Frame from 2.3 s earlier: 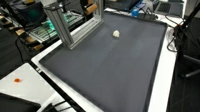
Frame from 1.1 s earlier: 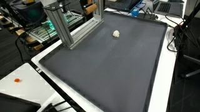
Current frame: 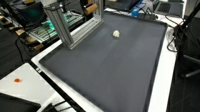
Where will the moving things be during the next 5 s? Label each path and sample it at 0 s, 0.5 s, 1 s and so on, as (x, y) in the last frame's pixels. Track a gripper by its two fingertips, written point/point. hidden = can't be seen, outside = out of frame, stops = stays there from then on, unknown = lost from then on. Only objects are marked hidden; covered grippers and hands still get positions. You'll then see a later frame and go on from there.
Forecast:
wooden roller with handle: (90, 6) (90, 6) (90, 6) (90, 6) (90, 6) (91, 5) (93, 5) (97, 5) (104, 5) (111, 5) (115, 12)

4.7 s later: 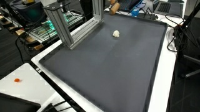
wooden roller with handle: (114, 6) (116, 15) (117, 25) (117, 27) (117, 28) (116, 27) (116, 26) (114, 26) (113, 26) (112, 26) (114, 27)

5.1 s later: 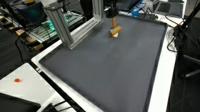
wooden roller with handle: (115, 27) (114, 27) (113, 26) (110, 26) (110, 26) (112, 26) (116, 26) (120, 26) (120, 26) (115, 26) (112, 25)
black robot gripper: (110, 11)/(115, 8) (109, 11)/(115, 8) (108, 10)/(113, 8) (106, 10)/(111, 8) (107, 10)/(111, 8) (109, 11)/(112, 8) (112, 11)/(114, 9) (114, 12)/(116, 10) (114, 12)/(116, 10) (111, 11)/(113, 9) (108, 10)/(111, 8)

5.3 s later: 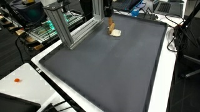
wooden roller with handle: (111, 25) (111, 25) (113, 26) (116, 28) (118, 30) (118, 30) (117, 29) (114, 27) (110, 25) (109, 25) (108, 25)
black robot gripper: (107, 10)/(110, 8) (107, 10)/(112, 8) (108, 10)/(114, 8) (110, 12)/(116, 10) (111, 13)/(117, 11) (111, 14)/(117, 12) (110, 13)/(116, 11) (108, 11)/(114, 9) (106, 10)/(111, 8) stops

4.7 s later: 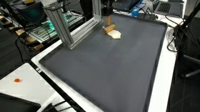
wooden roller with handle: (109, 25) (108, 25) (107, 26) (106, 24) (106, 20) (103, 13) (99, 7) (96, 6) (94, 6) (91, 6) (91, 6)
black robot gripper: (105, 9)/(110, 7) (105, 10)/(110, 8) (104, 10)/(109, 8) (102, 8)/(108, 6) (101, 2)/(107, 1) outside outside outside outside outside outside

